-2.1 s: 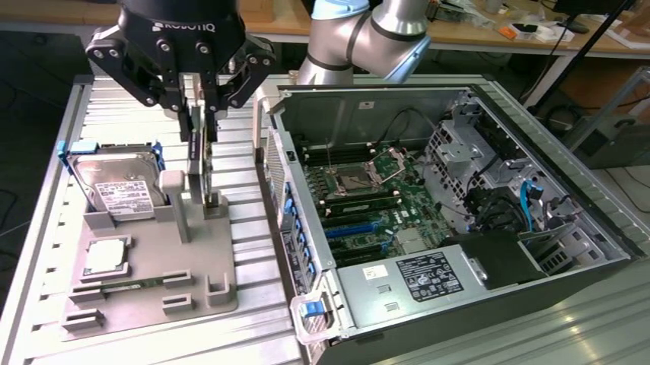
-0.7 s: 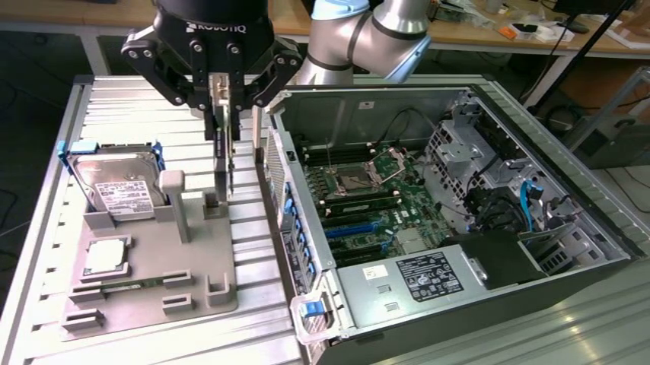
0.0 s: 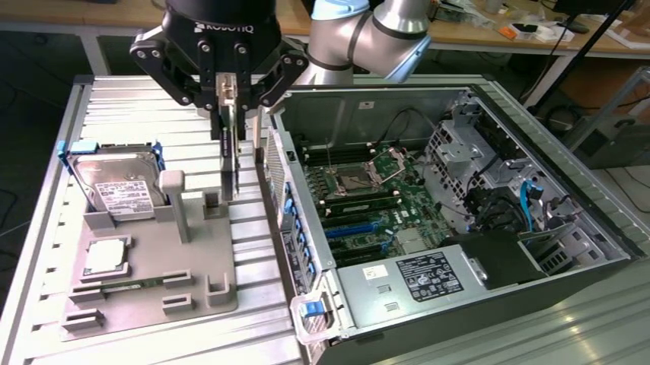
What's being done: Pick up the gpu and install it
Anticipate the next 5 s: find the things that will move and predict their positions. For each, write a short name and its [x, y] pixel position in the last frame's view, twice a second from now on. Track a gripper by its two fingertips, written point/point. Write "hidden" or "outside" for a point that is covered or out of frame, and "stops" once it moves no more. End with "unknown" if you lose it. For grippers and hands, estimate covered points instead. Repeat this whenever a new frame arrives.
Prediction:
graphics card with black fan: [229, 145] [234, 145] [238, 145] [243, 144] [248, 144] [252, 144] [255, 143] [259, 143] [263, 143] [267, 143] [271, 143]
black Robotiq gripper: [216, 138]/[242, 138] [221, 138]/[246, 138] [225, 138]/[250, 138] [230, 138]/[254, 138] [235, 137]/[259, 137] [239, 137]/[263, 137] [242, 137]/[267, 137] [246, 137]/[270, 137] [249, 136]/[274, 136] [253, 136]/[277, 136] [257, 136]/[281, 136]

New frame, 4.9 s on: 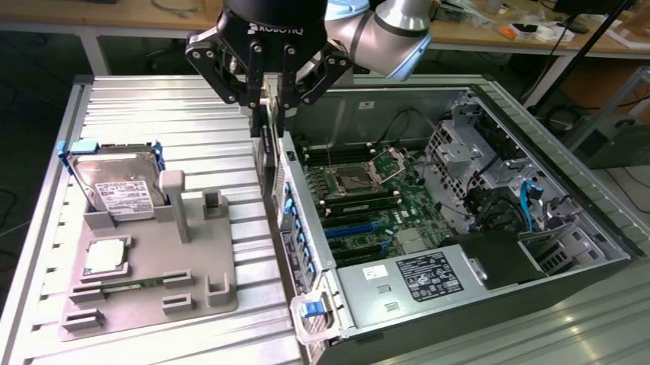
graphics card with black fan: [270, 143] [274, 143] [277, 142] [280, 142] [283, 142] [286, 142] [289, 141] [293, 141] [297, 141] [300, 140] [303, 140]
black Robotiq gripper: [256, 136]/[280, 136] [260, 135]/[284, 135] [265, 135]/[288, 135] [268, 135]/[291, 135] [271, 135]/[294, 135] [274, 135]/[297, 134] [277, 135]/[301, 134] [281, 134]/[304, 134] [285, 134]/[308, 134] [288, 134]/[311, 133] [292, 134]/[314, 133]

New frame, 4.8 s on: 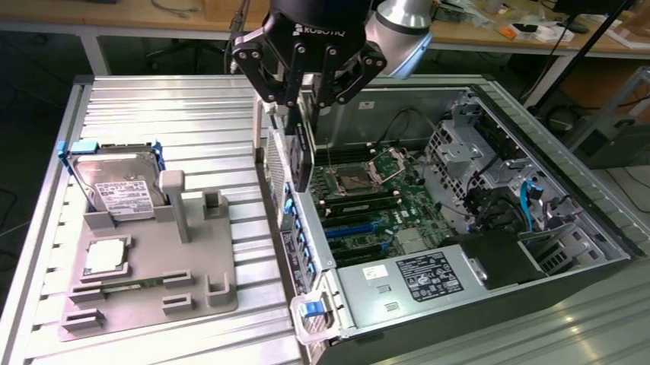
graphics card with black fan: [302, 140] [305, 140] [308, 140] [311, 140] [314, 139] [318, 139] [322, 139] [326, 138] [329, 138] [333, 137] [337, 137]
black Robotiq gripper: [290, 134]/[313, 133] [294, 134]/[316, 133] [297, 134]/[319, 133] [301, 133]/[323, 132] [304, 133]/[327, 132] [308, 133]/[330, 132] [312, 133]/[334, 132] [316, 132]/[338, 131] [320, 132]/[342, 131] [325, 132]/[346, 130] [329, 132]/[350, 130]

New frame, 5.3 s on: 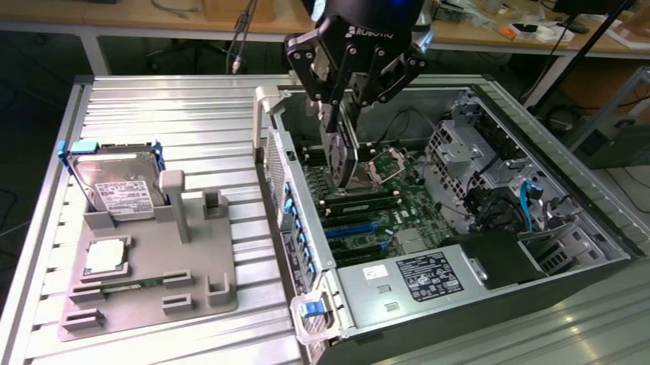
graphics card with black fan: [339, 137] [343, 137] [347, 137] [350, 136] [354, 136] [357, 136] [361, 136] [364, 136] [368, 135] [371, 135] [375, 134]
black Robotiq gripper: [331, 132]/[352, 130] [335, 132]/[356, 130] [339, 131]/[360, 130] [343, 131]/[364, 129] [347, 131]/[368, 129] [351, 130]/[372, 129] [354, 130]/[376, 129] [358, 130]/[379, 129] [362, 130]/[383, 128] [365, 130]/[386, 128] [369, 130]/[390, 128]

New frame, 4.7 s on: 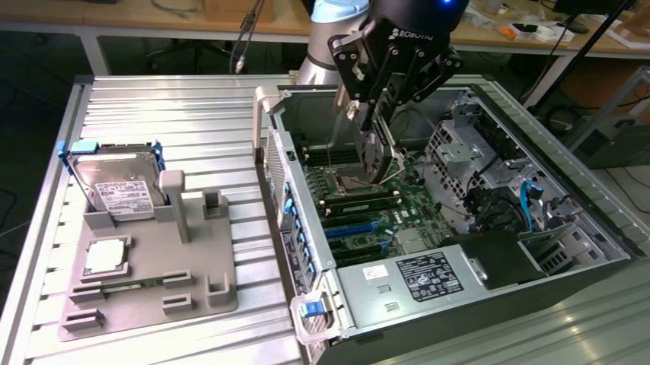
graphics card with black fan: [372, 135] [377, 134] [382, 134] [388, 134] [390, 134] [391, 134] [392, 134] [404, 132] [426, 130] [431, 130] [432, 130]
black Robotiq gripper: [366, 130]/[387, 128] [371, 130]/[393, 128] [378, 129]/[399, 127] [384, 129]/[404, 127] [386, 129]/[406, 127] [387, 129]/[408, 127] [388, 129]/[408, 127] [402, 128]/[422, 125] [425, 127]/[444, 124] [430, 127]/[449, 124] [431, 127]/[450, 124]

